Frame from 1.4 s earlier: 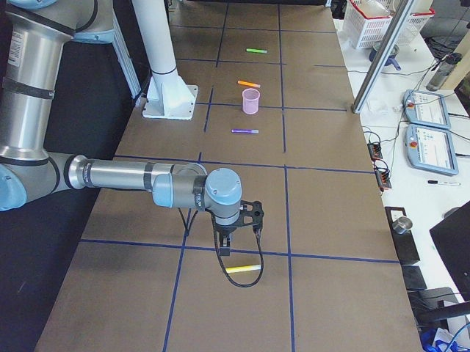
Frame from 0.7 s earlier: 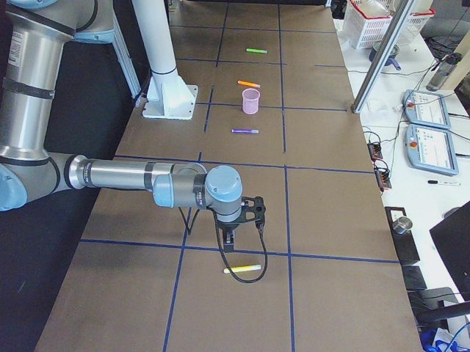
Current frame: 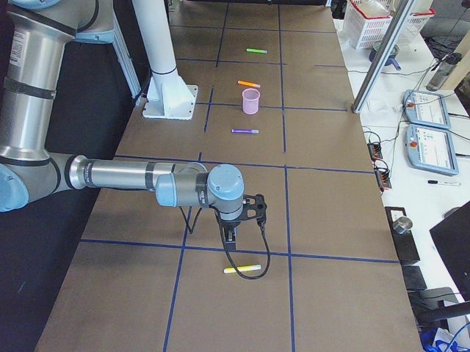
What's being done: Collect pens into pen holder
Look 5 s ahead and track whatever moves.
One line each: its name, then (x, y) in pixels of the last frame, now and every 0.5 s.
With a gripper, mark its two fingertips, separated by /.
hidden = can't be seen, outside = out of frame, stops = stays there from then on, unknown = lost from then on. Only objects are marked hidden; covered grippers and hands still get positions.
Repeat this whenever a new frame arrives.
green highlighter pen: (256, 51) (256, 51) (256, 51) (256, 51) (256, 51) (256, 51) (259, 49) (264, 47) (263, 56) (263, 65) (261, 75)
robot's left gripper: (275, 2)/(269, 9) (266, 28)/(263, 35) (261, 45)/(259, 52) (260, 49)/(258, 56) (260, 52)/(259, 54) (260, 52)/(259, 54) (261, 52)/(260, 53) (268, 46)/(268, 47) (273, 42)/(272, 43) (266, 63)/(265, 64) (264, 75)/(264, 76)

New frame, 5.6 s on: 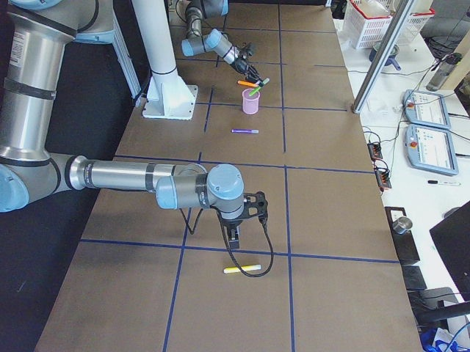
green highlighter pen: (259, 87) (253, 96) (251, 100) stops
yellow highlighter pen: (242, 269) (242, 269) (242, 269) (242, 269) (242, 269) (242, 269) (242, 269) (242, 269) (242, 269) (244, 266) (252, 247)
robot's left gripper: (262, 86)/(262, 87) (261, 84)/(259, 91) (255, 80)/(252, 88) (253, 73)/(251, 83) (257, 60)/(253, 69) (257, 56)/(254, 65) stops
robot's right gripper: (233, 217)/(235, 243) (233, 217)/(235, 243) (233, 217)/(235, 243) (233, 217)/(235, 243) (235, 221)/(236, 246) (249, 243)/(251, 268) (249, 252)/(252, 275) (246, 258)/(248, 275) (245, 260)/(247, 274) (248, 263)/(249, 267) (263, 236)/(264, 240)

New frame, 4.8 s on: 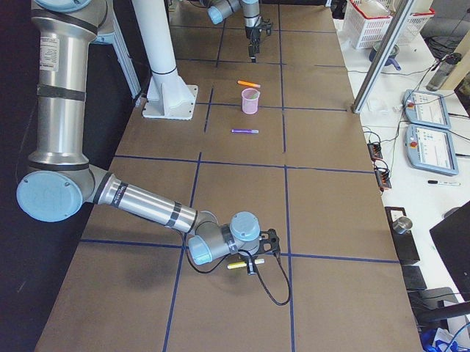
yellow highlighter pen: (246, 263) (260, 227) (274, 190) (282, 154) (272, 117) (266, 103) (260, 92) (254, 93) (251, 99) stops
robot's left gripper: (257, 55)/(253, 64) (256, 55)/(253, 64) (254, 56)/(251, 64) (258, 52)/(256, 60) (258, 51)/(257, 59) (258, 51)/(257, 59) (258, 51)/(256, 60) (257, 51)/(256, 60) (257, 52)/(256, 60) (256, 57)/(256, 66) (255, 73)/(254, 82)
robot's right gripper: (255, 252)/(255, 256) (274, 213)/(275, 217) (286, 167)/(288, 170) (286, 126)/(287, 129) (273, 109)/(274, 112) (260, 89)/(261, 92) (260, 82)/(260, 85) (258, 87)/(259, 89) (257, 78)/(258, 88) (259, 77)/(259, 91) (263, 85)/(263, 99)

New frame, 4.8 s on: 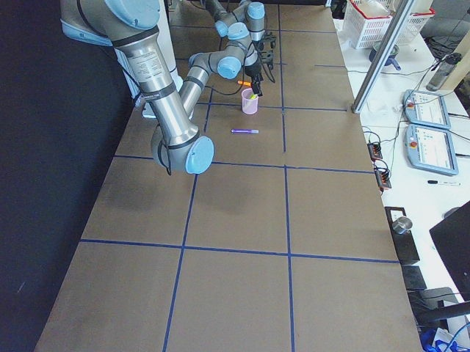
orange highlighter pen: (249, 84) (249, 84) (249, 84) (250, 83) (252, 80) (255, 78) (257, 78) (259, 80) (261, 83) (259, 88) (254, 94)
robot's left gripper: (256, 66)/(255, 74) (253, 79)/(252, 87) (251, 83)/(251, 88) (251, 85)/(251, 88) (251, 86)/(251, 88) (256, 82)/(256, 84) (268, 71)/(267, 72) (269, 71)/(269, 72) (267, 80)/(266, 81) (262, 85)/(262, 86) (261, 83)/(258, 88)
robot's right gripper: (261, 81)/(261, 95) (264, 88)/(264, 102) (264, 89)/(264, 104) (264, 89)/(264, 104) stops

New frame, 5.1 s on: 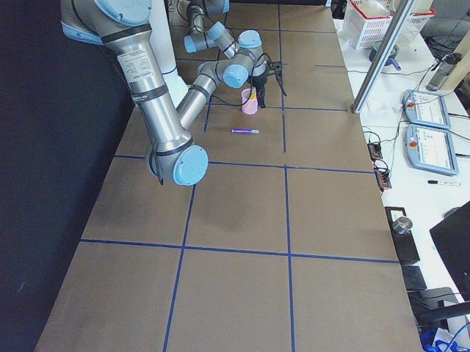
robot's left gripper: (260, 82)/(257, 88) (256, 76)/(252, 83) (257, 67)/(252, 74) (255, 59)/(252, 67) stops
robot's right gripper: (263, 93)/(263, 107) (263, 93)/(264, 107) (262, 96)/(263, 110) (257, 108)/(257, 122) (253, 114)/(253, 127) (251, 119)/(251, 130) (252, 122)/(251, 131) (252, 124)/(252, 131) (251, 128)/(251, 134) (249, 128)/(249, 134) (249, 131)/(249, 134)

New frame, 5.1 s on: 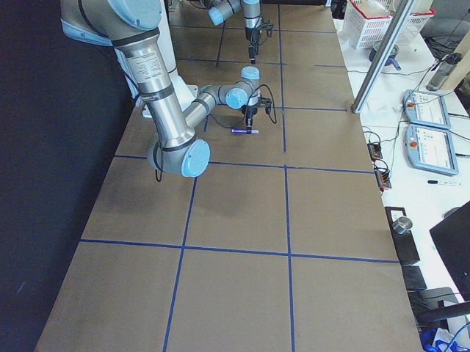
purple highlighter pen: (245, 131) (253, 117) (262, 103) (259, 97) (256, 92) (254, 92) (252, 96) (251, 99) (251, 99) (251, 99) hidden
robot's left gripper: (256, 57)/(253, 65) (256, 57)/(253, 65) (256, 57)/(253, 66) (255, 57)/(253, 66) (255, 57)/(253, 66) (255, 57)/(253, 66) (255, 57)/(253, 66) (255, 57)/(252, 66) (258, 53)/(255, 61) (266, 38)/(262, 45) (271, 17)/(265, 23)
robot's right gripper: (249, 132)/(249, 134) (255, 125)/(254, 127) (266, 101)/(265, 104) (269, 83)/(268, 85) (260, 84)/(260, 87) (258, 88)/(257, 91) (256, 84)/(254, 93) (256, 80)/(253, 94) (259, 87)/(257, 100) (263, 108)/(265, 123) (265, 152)/(274, 169)

